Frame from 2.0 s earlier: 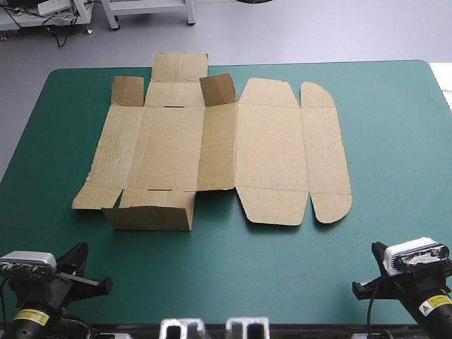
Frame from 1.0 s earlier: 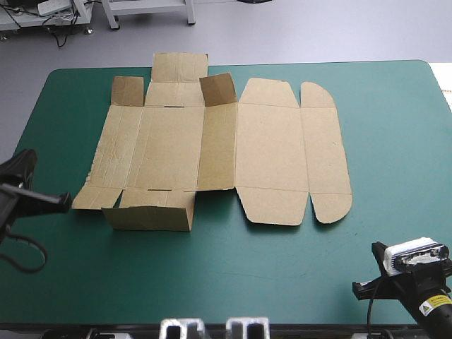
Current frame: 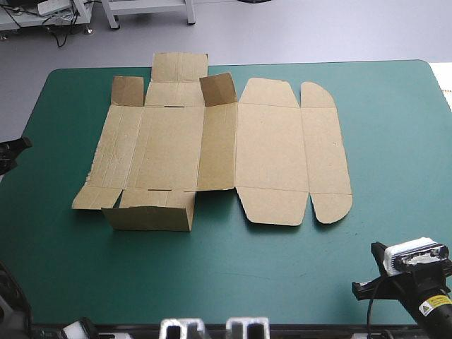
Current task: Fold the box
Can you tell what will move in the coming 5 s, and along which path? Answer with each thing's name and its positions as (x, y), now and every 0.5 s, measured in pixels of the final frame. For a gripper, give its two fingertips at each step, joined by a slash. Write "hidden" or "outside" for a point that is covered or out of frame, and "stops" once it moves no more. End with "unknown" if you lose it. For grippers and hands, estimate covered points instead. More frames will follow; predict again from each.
brown cardboard box: (213, 150) (213, 150) (213, 150) (213, 150) (214, 149) (215, 148) (219, 146) (222, 143) (239, 141) (254, 180) (259, 210)
left gripper: (6, 160)/(16, 164) (45, 155)/(43, 160) (59, 152)/(52, 163) (92, 159)/(82, 169) (101, 157)/(93, 166) (109, 152)/(103, 159) (115, 143)/(111, 148) (122, 133)/(119, 137) (148, 102)/(145, 106) (186, 100)/(183, 101) (227, 123)/(225, 119)
right gripper: (373, 244)/(378, 243) (373, 244)/(378, 243) (372, 245)/(377, 243) (372, 245)/(377, 244) (372, 245)/(377, 244) (372, 245)/(377, 244) (372, 245)/(377, 244) (372, 245)/(377, 244) (371, 245)/(376, 244) (368, 246)/(373, 244) (382, 243)/(388, 240)

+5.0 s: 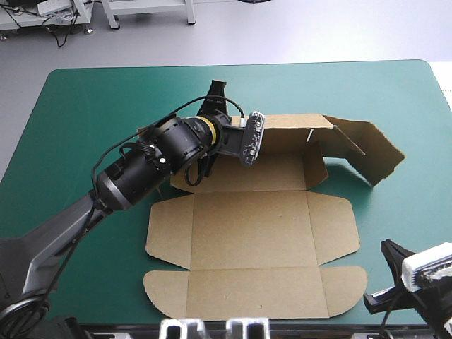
brown cardboard box: (259, 210) (259, 207) (259, 204) (258, 201) (255, 200) (251, 203) (247, 208) (248, 208) (248, 208) (255, 210) (260, 211)
left gripper: (227, 123)/(225, 119) (224, 129)/(223, 122) (221, 135)/(220, 126) (216, 134)/(215, 125) (212, 131)/(211, 122) (213, 132)/(213, 123) (216, 133)/(215, 124) (219, 136)/(219, 127) (220, 137)/(220, 127) (223, 138)/(223, 128) (235, 140)/(233, 128)
right gripper: (382, 243)/(388, 240) (367, 168)/(371, 164) (353, 93)/(355, 88) (338, 69)/(339, 64) (337, 90)/(336, 86) (340, 122)/(338, 118) (325, 150)/(325, 145) (317, 158)/(317, 152) (314, 167)/(314, 162) (314, 156)/(315, 150) (313, 136)/(317, 130)

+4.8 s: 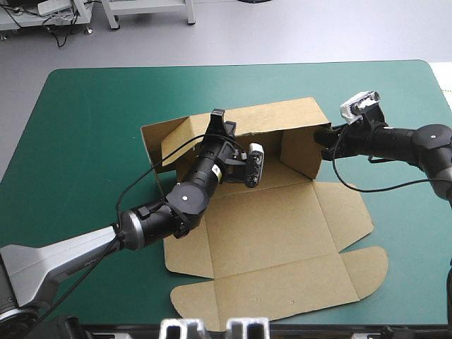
brown cardboard box: (262, 211) (258, 211) (254, 211) (253, 216) (252, 226) (258, 224) (262, 214) (263, 201) (262, 201) (262, 201) (271, 207)
left gripper: (226, 138)/(225, 129) (245, 141)/(243, 127) (265, 144)/(260, 125) (218, 118)/(218, 105) (127, 74)/(135, 74) (107, 84)/(113, 85) (112, 106)/(116, 108) (116, 109)/(120, 112) (117, 110)/(121, 113) (118, 111)/(122, 114) (120, 114)/(124, 116)
right gripper: (315, 136)/(319, 130) (311, 136)/(314, 130) (307, 136)/(310, 130) (309, 140)/(313, 133) (316, 146)/(321, 138) (315, 133)/(321, 128) (309, 112)/(315, 107) (309, 105)/(316, 101) (306, 116)/(315, 112) (303, 126)/(315, 123) (298, 131)/(310, 126)

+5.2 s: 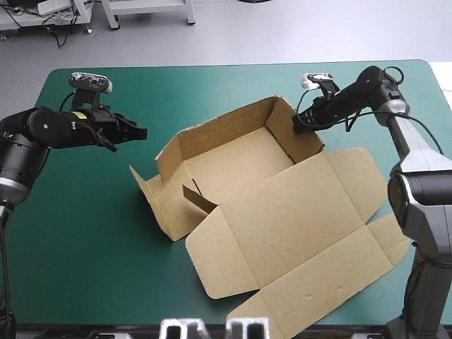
brown cardboard box: (278, 212) (254, 142) (232, 112) (236, 110) (240, 109) (243, 112) (246, 119) (248, 123) (248, 122) (250, 120) (239, 119)
left gripper: (121, 115)/(125, 118) (67, 93)/(70, 95) (73, 101)/(74, 104) (96, 93)/(98, 96) (120, 85)/(121, 89) (134, 79)/(135, 83) (142, 74)/(143, 79) (150, 74)/(151, 79) (152, 76)/(154, 82) (153, 81)/(155, 87) (145, 85)/(147, 90)
right gripper: (296, 131)/(307, 125) (298, 56)/(308, 53) (308, 6)/(318, 5) (306, 8)/(316, 7) (304, 11)/(314, 9) (297, 13)/(307, 11) (287, 16)/(297, 14) (281, 19)/(291, 17) (281, 20)/(291, 18) (281, 20)/(291, 18) (267, 25)/(277, 22)

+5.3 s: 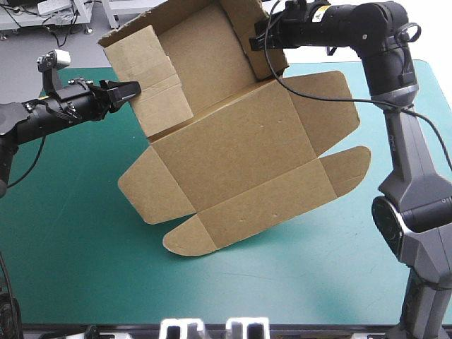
brown cardboard box: (229, 119) (216, 129) (216, 150) (216, 176) (230, 192) (244, 209) (245, 210) (245, 209) (250, 204) (250, 202) (263, 205)
left gripper: (138, 85)/(140, 90) (119, 78)/(120, 83) (119, 87)/(120, 92) (123, 102)/(124, 107) (147, 125)/(148, 129) (171, 148)/(173, 150) (177, 148)/(178, 150) (182, 148)/(184, 151) (181, 128)/(183, 131) (172, 103)/(175, 107) (123, 171)/(138, 179)
right gripper: (256, 29)/(266, 26) (249, 37)/(258, 34) (256, 54)/(265, 51) (263, 84)/(272, 81) (274, 112)/(282, 108) (284, 139)/(292, 135) (284, 141)/(292, 136) (284, 141)/(293, 136) (284, 123)/(293, 120) (287, 119)/(296, 115) (287, 123)/(296, 119)

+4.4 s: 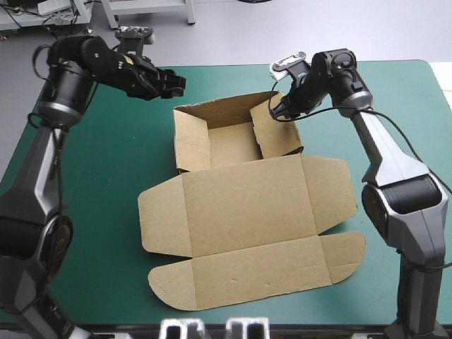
brown cardboard box: (248, 201) (261, 205) (274, 208) (371, 163) (377, 188) (381, 186) stops
left gripper: (180, 91)/(182, 95) (132, 159)/(144, 167) (83, 227)/(107, 239) (73, 231)/(98, 242) (73, 231)/(97, 242) (76, 232)/(95, 241) (76, 232)/(95, 241) (81, 236)/(94, 242) (86, 240)/(93, 243) (94, 248)/(98, 250) (103, 257)/(107, 259)
right gripper: (287, 118)/(297, 114) (287, 122)/(296, 118) (287, 126)/(295, 122) (419, 94)/(427, 91) (427, 136)/(436, 134) (429, 131)/(448, 129) outside outside (418, 138)/(424, 135) (380, 187)/(387, 185) (371, 241)/(376, 239)

